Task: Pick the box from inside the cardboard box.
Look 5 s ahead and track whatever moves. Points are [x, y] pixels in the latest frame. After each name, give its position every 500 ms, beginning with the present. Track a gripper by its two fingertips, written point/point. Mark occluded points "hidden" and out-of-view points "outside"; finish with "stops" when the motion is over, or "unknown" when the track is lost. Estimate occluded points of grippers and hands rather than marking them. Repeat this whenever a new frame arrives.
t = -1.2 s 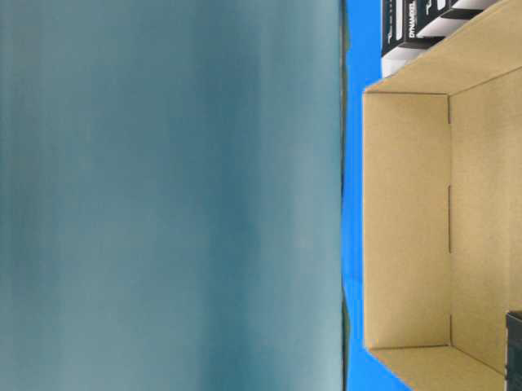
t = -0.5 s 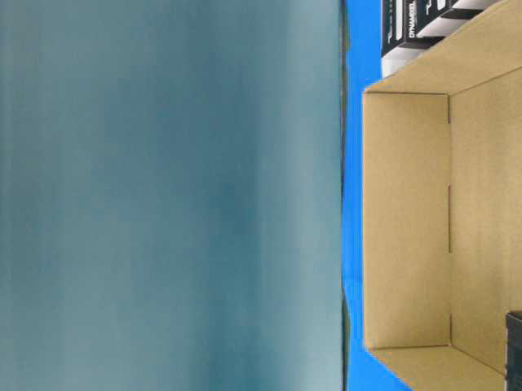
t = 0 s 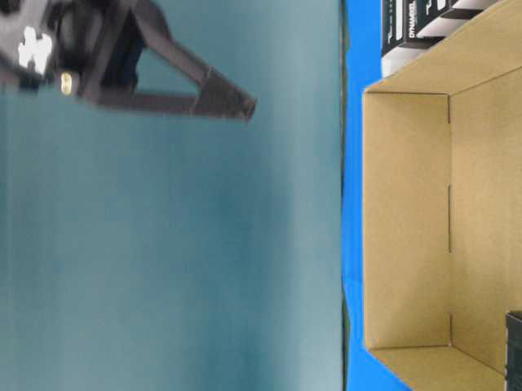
small black and white box: [517, 352] [517, 352] [517, 352] [518, 353] [518, 355] [516, 354] [511, 353] [507, 352] [507, 353] [507, 353] [411, 324]
black robot gripper: [252, 109]/[250, 104] [318, 205]/[316, 200] [385, 294]/[384, 267] [442, 339]/[439, 306] [498, 374]/[493, 340] [520, 388]/[514, 355] [520, 387]/[511, 357] [520, 386]/[510, 358] outside outside [421, 341]/[410, 312]

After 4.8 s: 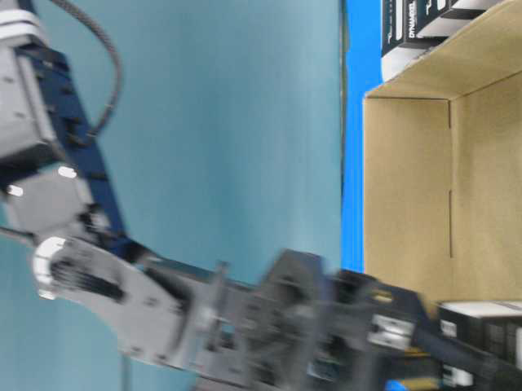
small black and white box: [491, 347] [286, 203] [184, 52] hidden hidden hidden hidden hidden hidden hidden hidden
black robot gripper: [520, 380]/[502, 346] [282, 207]/[278, 187] [179, 54]/[175, 41] outside outside outside outside outside outside outside outside

